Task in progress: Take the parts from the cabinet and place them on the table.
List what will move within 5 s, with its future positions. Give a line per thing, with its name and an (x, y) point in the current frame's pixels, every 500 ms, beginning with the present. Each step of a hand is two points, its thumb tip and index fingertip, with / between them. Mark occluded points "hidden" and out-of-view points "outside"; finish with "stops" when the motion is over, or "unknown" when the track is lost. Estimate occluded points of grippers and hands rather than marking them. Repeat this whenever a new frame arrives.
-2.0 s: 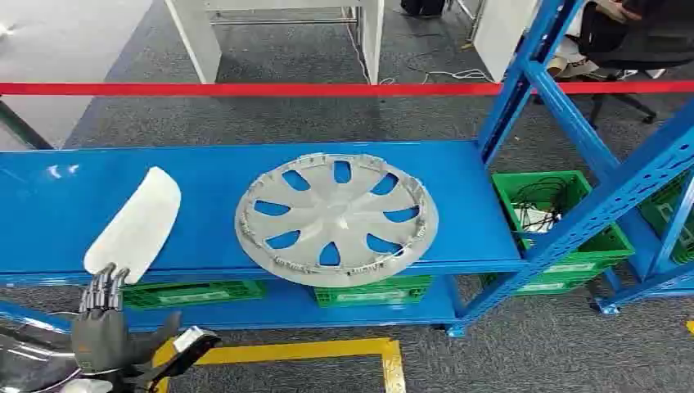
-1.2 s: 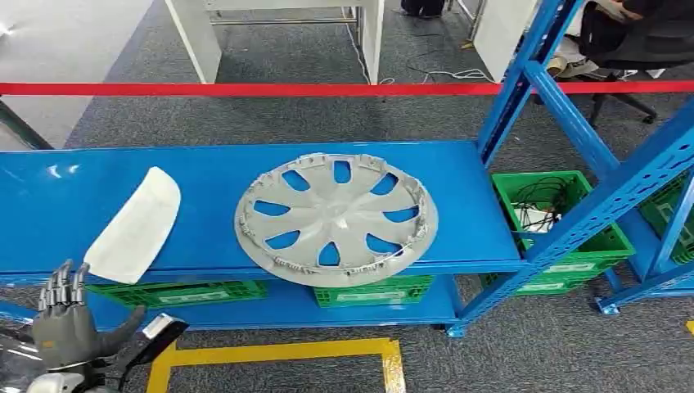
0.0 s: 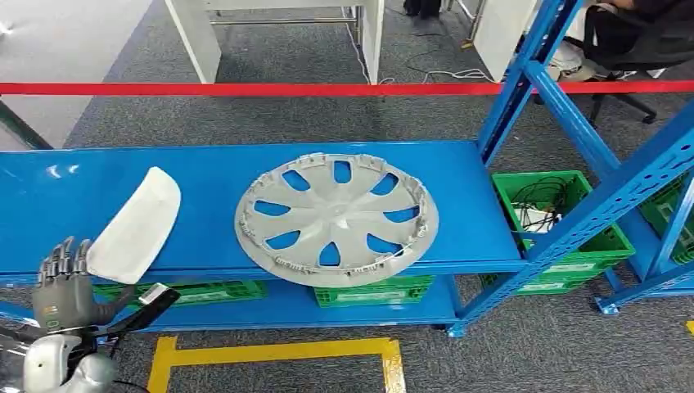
white curved plastic cover: (138, 226) (147, 222) (157, 217) (166, 217) (175, 222) (173, 225) (163, 225) stops
left robot hand: (131, 291)/(87, 241) (159, 283)/(130, 245) (187, 276)/(173, 249) (200, 271)/(196, 253) (189, 269)/(192, 258) (170, 263)/(176, 254) (156, 258)/(164, 250) (162, 261)/(116, 227) (157, 259)/(80, 217) (151, 265)/(63, 227) (145, 269)/(59, 230)

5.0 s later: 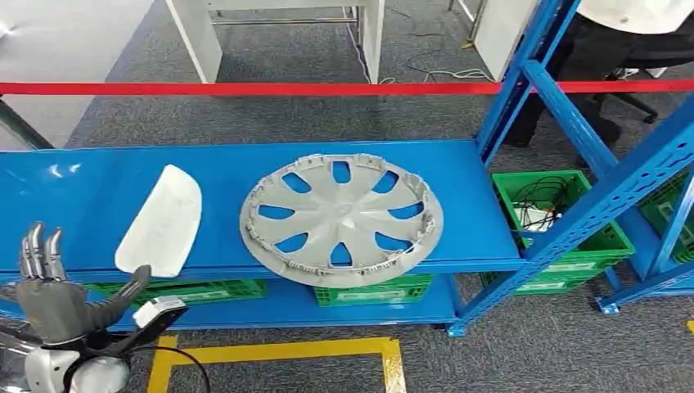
white curved plastic cover: (163, 224) (163, 224) (163, 224) (163, 224) (163, 224) (164, 224) (163, 224) (151, 225) (131, 222) (97, 211) (75, 196)
left robot hand: (145, 269)/(59, 230) (150, 276)/(76, 235) (157, 279)/(90, 237) (160, 280)/(95, 238) (169, 281)/(110, 238) (197, 282)/(157, 237) (196, 279)/(171, 240) (188, 270)/(182, 255) (173, 259)/(160, 246) (152, 251)/(135, 238) (140, 245)/(121, 232)

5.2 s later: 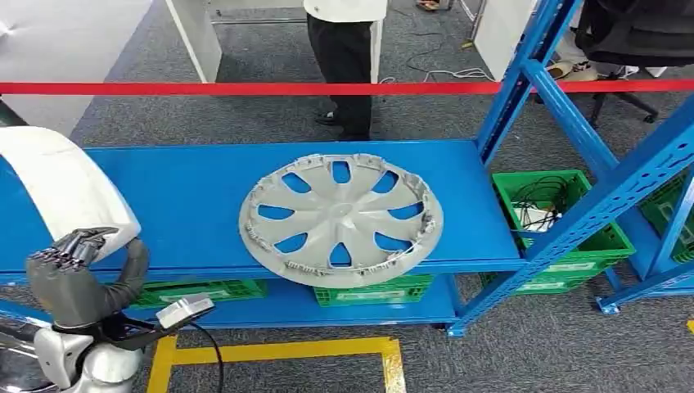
white curved plastic cover: (67, 190) (67, 200) (66, 207) (67, 212) (68, 208) (70, 205) (71, 202) (71, 204) (74, 206) (80, 209) (81, 210)
grey wheel hubcap: (340, 220) (340, 220) (346, 219) (310, 214) (313, 192) (316, 170) (319, 148) (324, 127) (332, 107) (338, 91) (337, 75)
left robot hand: (137, 243)/(116, 230) (136, 248)/(112, 233) (131, 254)/(108, 240) (132, 256)/(110, 242) (134, 257)/(114, 243) (135, 258)/(118, 244) (137, 259)/(122, 246) (139, 259)/(123, 247) (142, 261)/(125, 248) stops

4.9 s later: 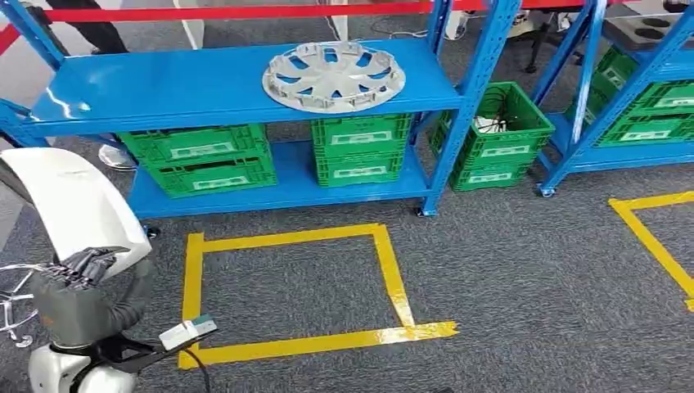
white curved plastic cover: (79, 211) (82, 210) (78, 211) (86, 210) (80, 210) (75, 211) (73, 211) (68, 214) (56, 228) (51, 228) (47, 221)
grey wheel hubcap: (334, 77) (336, 63) (323, 46) (329, 38) (327, 35) (324, 32) (318, 29) (343, 28) (400, 27) (489, 36) (580, 52)
left robot hand: (144, 264)/(128, 250) (147, 263)/(129, 249) (144, 263)/(126, 250) (146, 263)/(129, 249) (143, 263)/(126, 250) (141, 264)/(123, 251) (138, 266)/(122, 253) (134, 266)/(116, 254) (124, 280)/(107, 268) (119, 280)/(102, 268) (117, 274)/(97, 261)

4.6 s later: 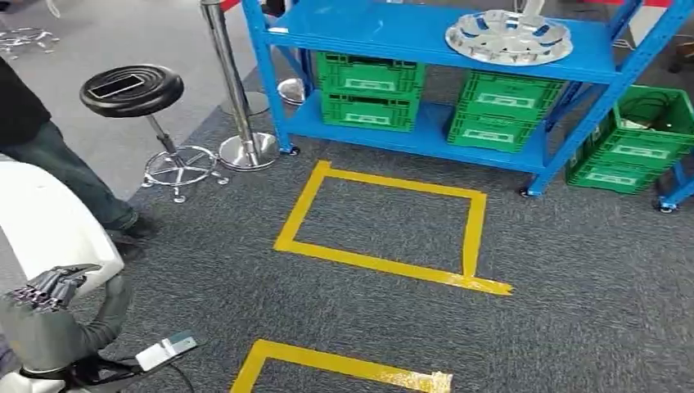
white curved plastic cover: (50, 227) (47, 220) (50, 215) (56, 214) (58, 215) (69, 215) (67, 217) stops
grey wheel hubcap: (509, 38) (597, 56) (668, 74) (692, 87) hidden hidden hidden hidden hidden hidden hidden
left robot hand: (118, 279)/(101, 267) (116, 273)/(95, 260) (120, 270)/(99, 256) (125, 271)/(107, 258) (128, 267)/(110, 254) (137, 266)/(119, 253) (135, 269)/(117, 256) (133, 273)/(116, 258) (132, 276)/(116, 262) (131, 279)/(115, 265) (133, 274)/(118, 260)

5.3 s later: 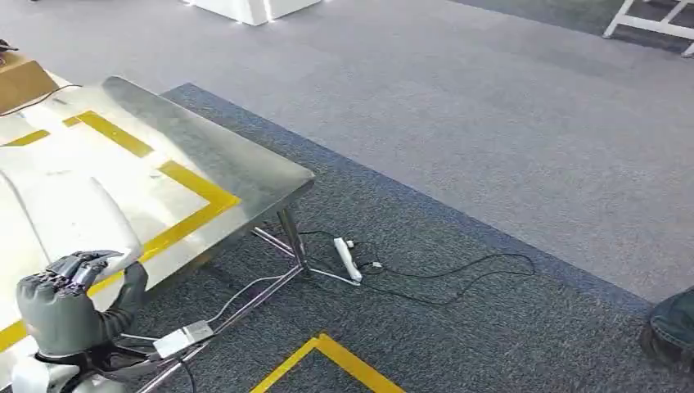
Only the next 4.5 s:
white curved plastic cover: (66, 213) (61, 211) (64, 210) (66, 211) (73, 212) (72, 210) (77, 199) (101, 200) (105, 187) (123, 160)
left robot hand: (136, 267)/(121, 254) (130, 268)/(115, 255) (133, 262)/(116, 250) (132, 264)/(117, 252) (138, 261)/(121, 248) (137, 258)/(120, 245) (141, 240)/(120, 228) (157, 231)/(138, 219) (166, 215)/(154, 202) (180, 196)/(173, 183)

